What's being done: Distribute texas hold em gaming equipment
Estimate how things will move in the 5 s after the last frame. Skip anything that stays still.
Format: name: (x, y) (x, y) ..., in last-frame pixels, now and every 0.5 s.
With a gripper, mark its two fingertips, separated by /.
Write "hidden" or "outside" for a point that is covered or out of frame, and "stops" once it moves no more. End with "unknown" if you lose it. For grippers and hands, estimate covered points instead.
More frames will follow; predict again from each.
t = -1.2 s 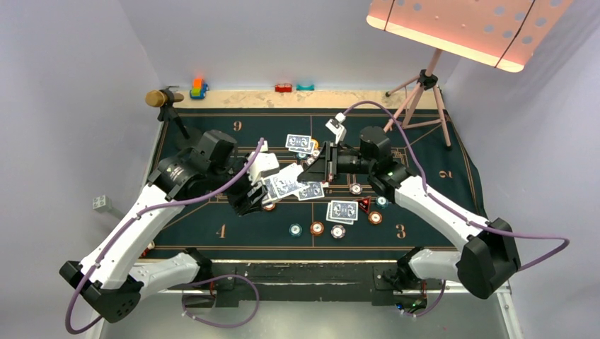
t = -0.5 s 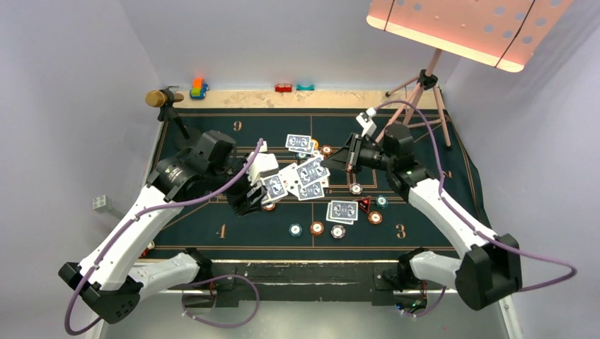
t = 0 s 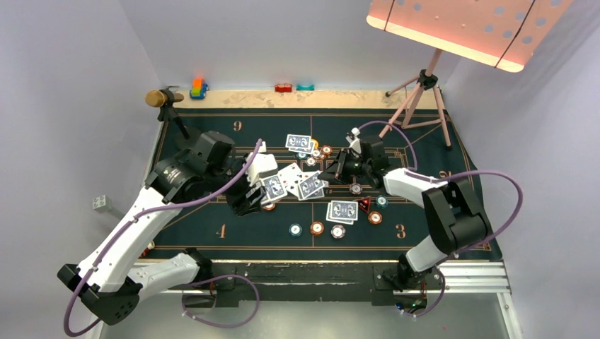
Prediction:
deck of blue-backed cards: (270, 190) (270, 191) (270, 192) (270, 192) (271, 193) (271, 193) (269, 193) (268, 193) (268, 194) (268, 195) (268, 204)
robot's left gripper: (255, 187)/(262, 207) (255, 189)/(262, 209) (255, 189)/(262, 209) (255, 190)/(261, 210) (255, 190)/(262, 210) (256, 190)/(262, 210) (256, 190)/(262, 210) (257, 190)/(263, 210) (257, 188)/(263, 208) (258, 187)/(264, 207) (237, 160)/(252, 186)
robot's right gripper: (318, 177)/(318, 177) (315, 186)/(315, 186) (314, 188)/(316, 188) (309, 169)/(326, 172) (295, 169)/(309, 168) (280, 186)/(297, 183) (274, 189)/(292, 184) (282, 177)/(294, 177) (262, 189)/(266, 189) (262, 191)/(263, 191) (275, 193)/(276, 193)

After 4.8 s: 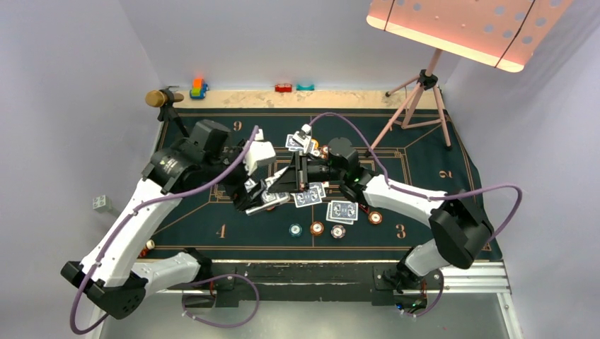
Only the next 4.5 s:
deck of blue-backed cards: (268, 198) (269, 215) (257, 227) (257, 235) stops
robot's left gripper: (253, 174)/(263, 202) (221, 162)/(241, 185) (207, 167)/(232, 184) (201, 166)/(228, 182) (204, 165)/(230, 177) (203, 155)/(231, 165) (216, 162)/(241, 172) (207, 153)/(233, 159) stops
robot's right gripper: (269, 190)/(270, 190) (271, 210)/(272, 211) (256, 223)/(258, 223) (256, 228)/(274, 229) (278, 191)/(300, 185) (369, 147)/(396, 152) (397, 149)/(425, 156) (403, 149)/(428, 159) (401, 145)/(427, 155) (399, 143)/(425, 149)

